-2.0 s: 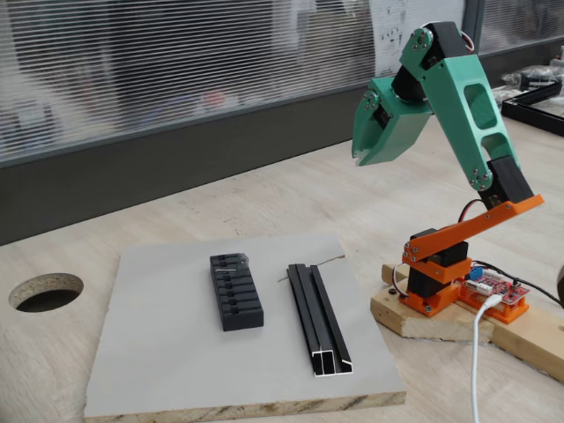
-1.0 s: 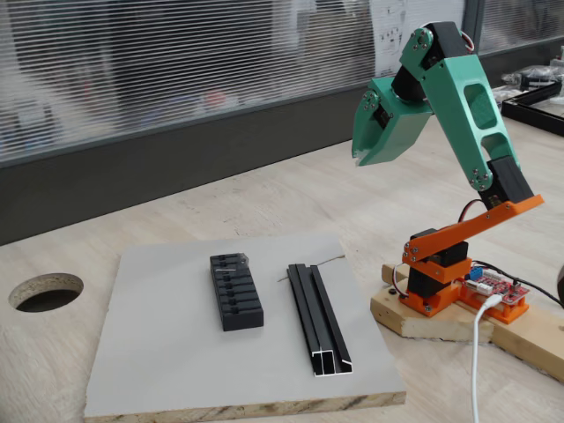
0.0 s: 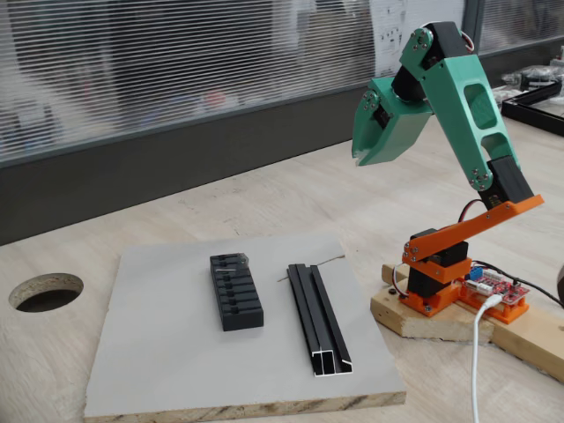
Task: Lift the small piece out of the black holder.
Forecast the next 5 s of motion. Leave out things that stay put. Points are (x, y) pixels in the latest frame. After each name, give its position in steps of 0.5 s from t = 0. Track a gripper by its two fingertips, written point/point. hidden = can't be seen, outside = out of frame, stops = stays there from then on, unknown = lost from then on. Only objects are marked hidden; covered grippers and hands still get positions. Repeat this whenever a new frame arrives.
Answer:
gripper: (376, 167)/(376, 167) (376, 167)/(376, 167) (374, 167)/(374, 167) (357, 179)/(357, 179) (338, 201)/(338, 201) (298, 216)/(298, 216) (289, 233)/(289, 233) (262, 245)/(262, 245) (262, 246)/(262, 253) (277, 265)/(277, 276) (267, 264)/(267, 276)

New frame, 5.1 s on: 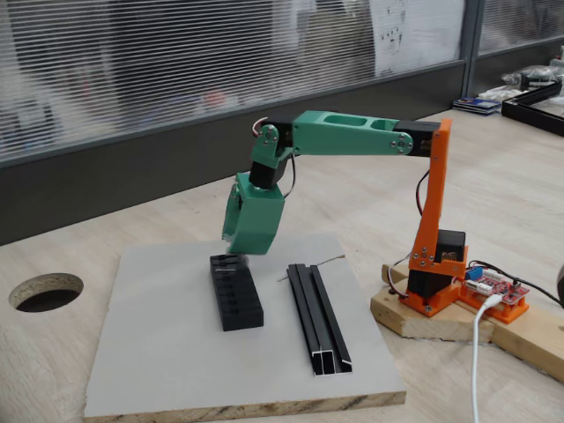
gripper: (258, 262)/(258, 274) (258, 267)/(258, 280) (261, 270)/(261, 282) (265, 274)/(265, 286) (272, 279)/(271, 291) (271, 278)/(271, 290) (269, 271)/(268, 283) (269, 271)/(268, 283) (268, 271)/(269, 283) (268, 271)/(269, 283) (266, 269)/(266, 272)

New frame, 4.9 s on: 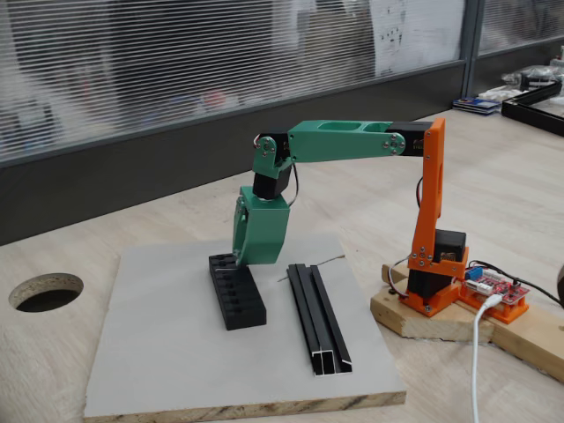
small metal L-bracket: (234, 265) (234, 266) (235, 266) (235, 265) (234, 259) (233, 254) (232, 244) stops
gripper: (268, 270)/(269, 279) (267, 269)/(267, 270) (267, 269)/(267, 270) (265, 264)/(265, 265) (261, 251)/(261, 252) (260, 249)/(260, 250) (258, 241)/(258, 242) stops

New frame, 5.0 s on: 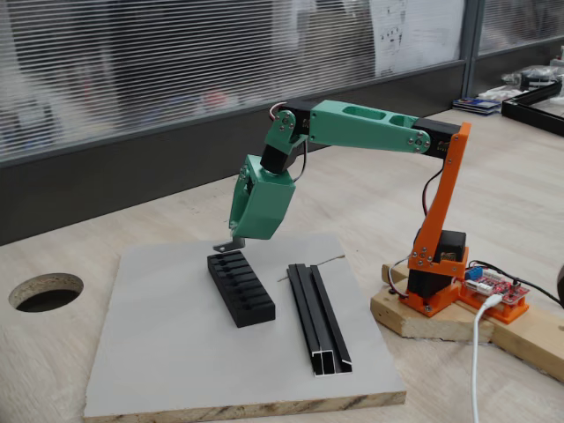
small metal L-bracket: (231, 244) (231, 244) (229, 221) (231, 182) (241, 148) (241, 148) (244, 141) stops
gripper: (258, 241)/(258, 242) (258, 241)/(258, 242) (256, 223)/(256, 224) (256, 189)/(256, 190) (263, 159)/(263, 161) (263, 158)/(263, 159) (266, 153)/(265, 154) stops

